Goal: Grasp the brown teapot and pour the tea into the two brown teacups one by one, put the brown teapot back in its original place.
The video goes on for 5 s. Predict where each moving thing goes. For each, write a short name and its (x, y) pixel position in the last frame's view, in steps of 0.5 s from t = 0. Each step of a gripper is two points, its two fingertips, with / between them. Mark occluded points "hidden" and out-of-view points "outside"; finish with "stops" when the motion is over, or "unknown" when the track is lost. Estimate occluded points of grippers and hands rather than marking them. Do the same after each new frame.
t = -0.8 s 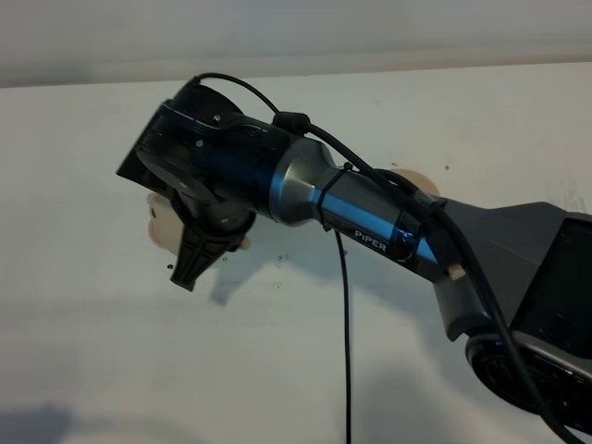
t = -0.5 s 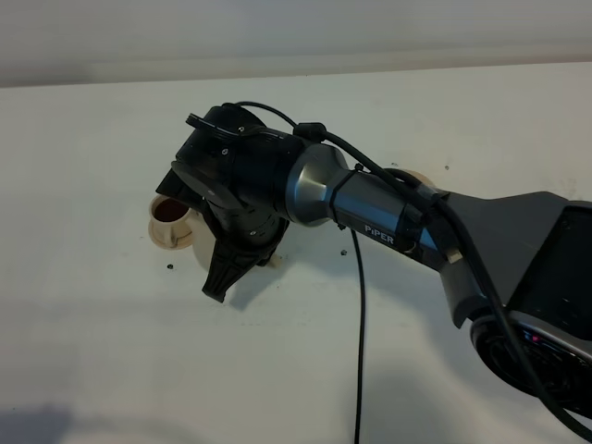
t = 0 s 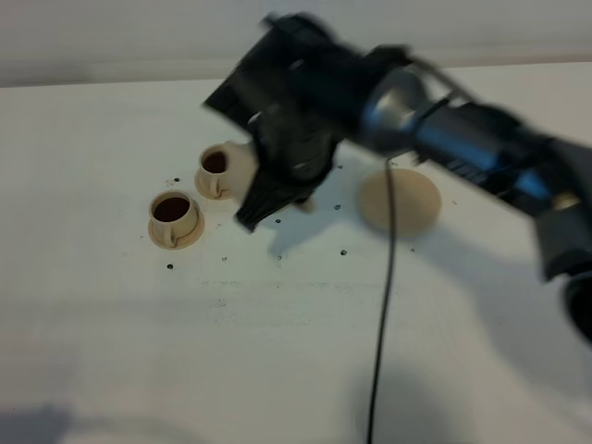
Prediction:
brown teapot: (269, 174) (313, 178) (357, 181) (402, 185) (406, 186) stops
black robot gripper: (295, 203)/(304, 196) (336, 209)/(345, 202) (377, 214)/(386, 208) (417, 219)/(428, 214) (422, 222)/(432, 217) (425, 223)/(435, 218) (423, 221)/(437, 216) (423, 225)/(443, 217) (439, 241)/(466, 230) (490, 289)/(529, 279) outside

